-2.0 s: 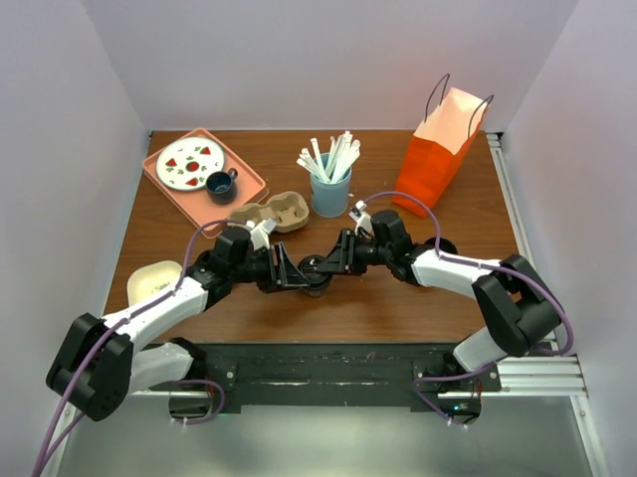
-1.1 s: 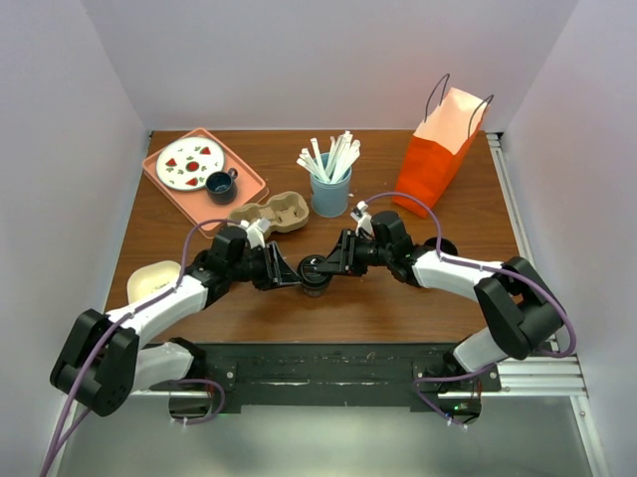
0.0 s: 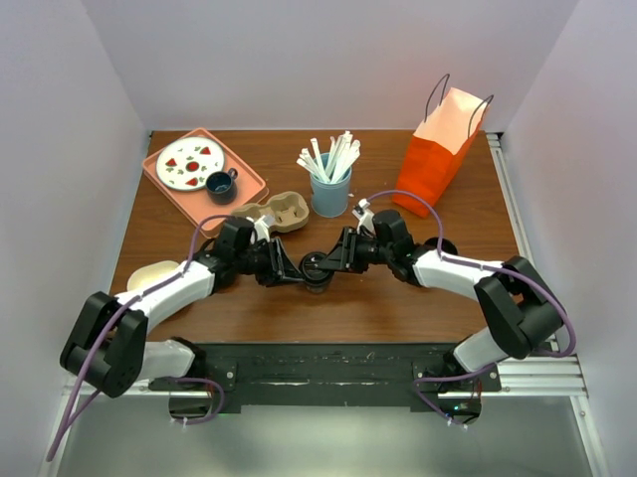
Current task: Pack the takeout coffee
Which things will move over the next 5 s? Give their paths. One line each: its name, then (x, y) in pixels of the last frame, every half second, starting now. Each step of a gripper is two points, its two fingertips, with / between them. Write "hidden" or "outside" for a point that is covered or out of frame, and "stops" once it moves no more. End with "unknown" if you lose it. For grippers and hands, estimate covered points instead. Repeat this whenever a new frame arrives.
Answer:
black lidded coffee cup: (317, 272) (316, 272) (316, 272) (316, 272) (319, 272) (322, 272) (322, 272) (325, 272) stops
robot's left gripper: (296, 280)/(302, 278) (291, 266)/(305, 262) (297, 269)/(310, 266) (301, 269)/(311, 267) (306, 268)/(315, 267) (308, 267)/(316, 267) (308, 268)/(317, 267) (310, 269)/(318, 268) (315, 266)/(323, 266) stops
robot's right gripper: (321, 269)/(328, 270) (319, 268)/(327, 269) (319, 268)/(327, 269) (319, 268)/(328, 269) (333, 264)/(346, 268) (338, 262)/(346, 264) (340, 264)/(342, 265) (341, 264)/(343, 265) (340, 250)/(344, 250) (340, 254)/(343, 255) (338, 255)/(341, 255)

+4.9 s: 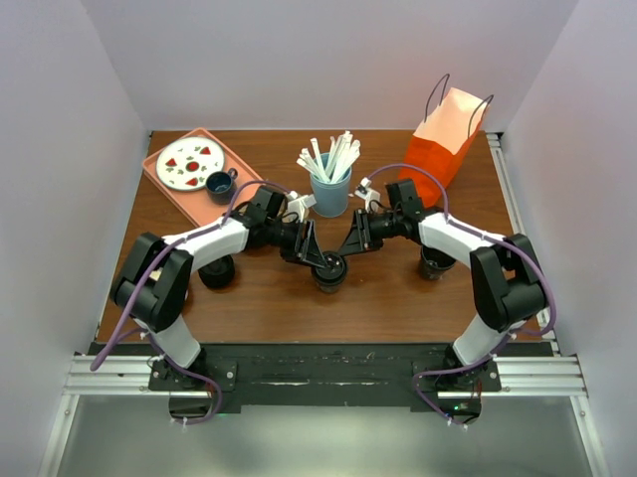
black lidded coffee cup: (329, 271) (329, 271) (330, 271) (331, 270) (331, 270) (331, 270) (331, 270) (331, 270) (349, 256) (387, 237) (399, 236)
robot's left gripper: (316, 266)/(324, 266) (316, 267)/(324, 268) (317, 265)/(326, 265) (314, 255)/(331, 255) (293, 239)/(318, 239) (261, 272)/(289, 271) stops
robot's right gripper: (338, 255)/(341, 255) (340, 257)/(343, 257) (341, 253)/(347, 254) (346, 243)/(355, 244) (341, 241)/(367, 239) (319, 258)/(352, 250) (316, 270)/(347, 258) (320, 271)/(346, 262) (336, 255)/(362, 249) (385, 225)/(411, 226) (387, 228)/(414, 229)

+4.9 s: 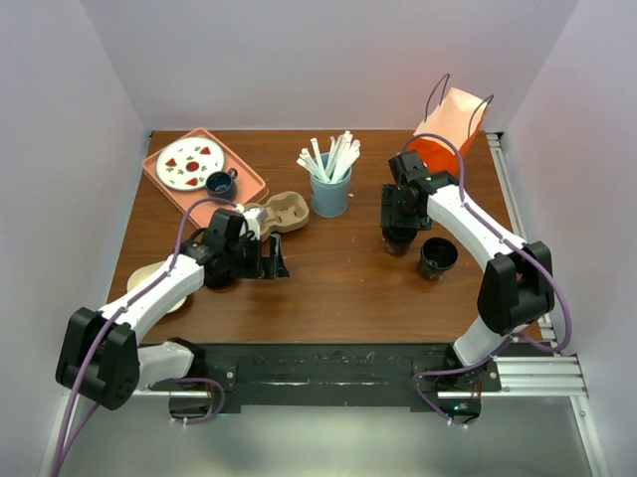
orange paper bag: (439, 152) (439, 152) (439, 152) (439, 152) (439, 152) (440, 151) (439, 131) (420, 110) (383, 148) (349, 234) (331, 276)
robot's left gripper: (259, 273)/(286, 274) (259, 272)/(286, 274) (258, 269)/(285, 271) (243, 272)/(273, 272) (238, 272)/(269, 272) (234, 272)/(265, 271) (233, 273)/(264, 271) (237, 241)/(269, 236) (215, 238)/(250, 231) (204, 236)/(241, 228) (207, 243)/(242, 236)
robot's right gripper: (388, 228)/(414, 229) (385, 227)/(419, 229) (406, 139)/(444, 149) (459, 127)/(487, 139) (462, 127)/(485, 135) (472, 133)/(477, 134) (476, 105)/(476, 105) (472, 71)/(472, 71) (403, 125)/(403, 125) (356, 222)/(356, 222) (346, 236)/(346, 236)

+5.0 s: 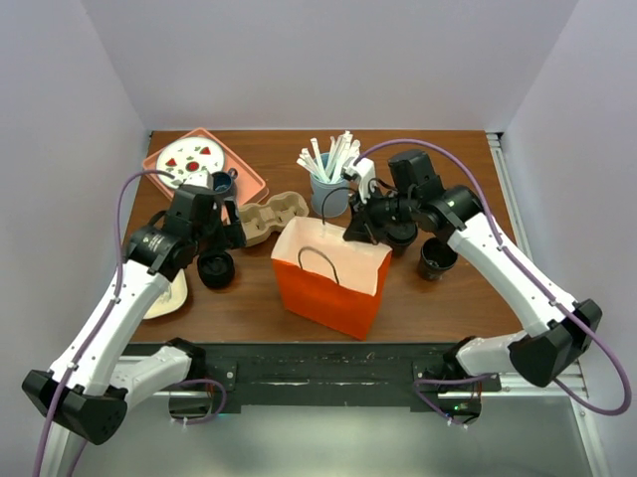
cardboard cup carrier: (270, 217) (270, 217) (270, 217) (270, 217) (270, 217) (269, 214) (268, 207) (267, 200) (271, 193) (281, 194) (295, 208)
robot's left gripper: (208, 243)/(242, 236) (219, 232)/(251, 222) (236, 216)/(260, 206) (251, 218)/(270, 211) (258, 214)/(272, 209) (260, 214)/(270, 210) (260, 205)/(271, 201) (257, 197)/(267, 193) (261, 185)/(271, 182) (272, 188)/(280, 186) (288, 207)/(295, 204)
robot's right gripper: (345, 236)/(345, 236) (335, 230)/(345, 215) (367, 186)/(398, 169) (389, 177)/(425, 165) (383, 179)/(418, 167) (379, 181)/(414, 169) (379, 182)/(414, 169) (378, 183)/(413, 170) (371, 200)/(401, 184) (378, 214)/(406, 196) (370, 227)/(390, 204)

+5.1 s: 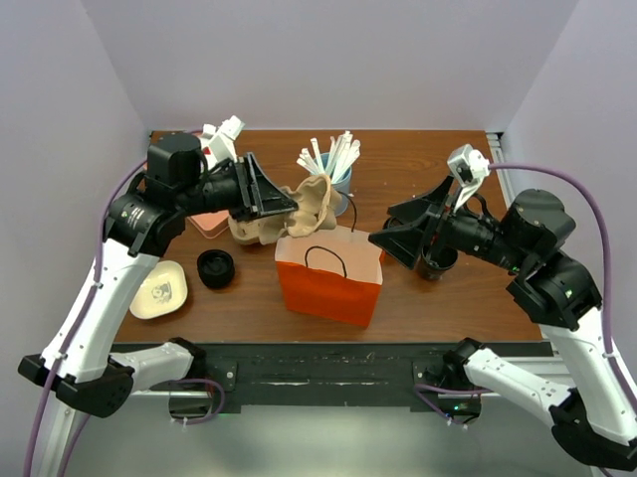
orange paper bag: (330, 270) (330, 270) (330, 270) (331, 271) (333, 272) (334, 272) (334, 273) (333, 273) (338, 277) (347, 284) (347, 284)
cardboard cup carrier: (298, 210) (306, 215) (311, 220) (315, 225) (318, 228) (318, 228) (318, 228) (318, 229) (327, 234) (339, 236) (343, 230)
robot's left gripper: (290, 206)/(296, 204) (297, 213)/(304, 211) (303, 218)/(310, 216) (308, 225)/(315, 223) (313, 227)/(320, 225) (313, 228)/(320, 226) (313, 229)/(321, 227) (312, 229)/(320, 227) (324, 235)/(332, 233) (332, 228)/(340, 226) (337, 230)/(344, 227)
robot's right gripper: (370, 233)/(387, 208) (373, 246)/(387, 221) (370, 257)/(381, 231) (364, 249)/(377, 227) (359, 272)/(368, 249) (348, 282)/(355, 259) (325, 280)/(332, 260) (323, 291)/(326, 280) (326, 285)/(327, 280) (332, 283)/(332, 283) (333, 284)/(333, 283)

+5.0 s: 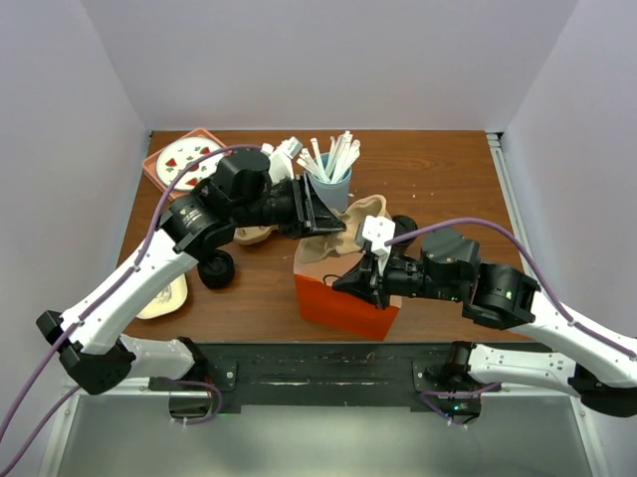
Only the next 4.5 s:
orange paper bag: (347, 284) (348, 284) (341, 283) (337, 283) (335, 282) (335, 282) (335, 282) (337, 283) (335, 283) (329, 283)
cardboard cup carrier: (343, 230) (343, 243) (336, 252) (333, 257) (331, 259) (333, 260) (334, 261) stops
robot's left gripper: (337, 228)/(344, 225) (339, 241)/(347, 239) (335, 248)/(343, 247) (331, 251)/(339, 250) (328, 252)/(337, 252) (330, 252)/(338, 252) (331, 253)/(339, 253) (338, 256)/(347, 257) (334, 260)/(343, 261) (330, 259)/(339, 259)
robot's right gripper: (333, 284)/(333, 283) (333, 285)/(333, 285) (332, 295)/(335, 282) (360, 251)/(369, 242) (380, 263)/(390, 263) (378, 275)/(383, 275) (388, 272)/(388, 272) (393, 273)/(393, 273) (396, 275)/(396, 275) (388, 269)/(390, 269)

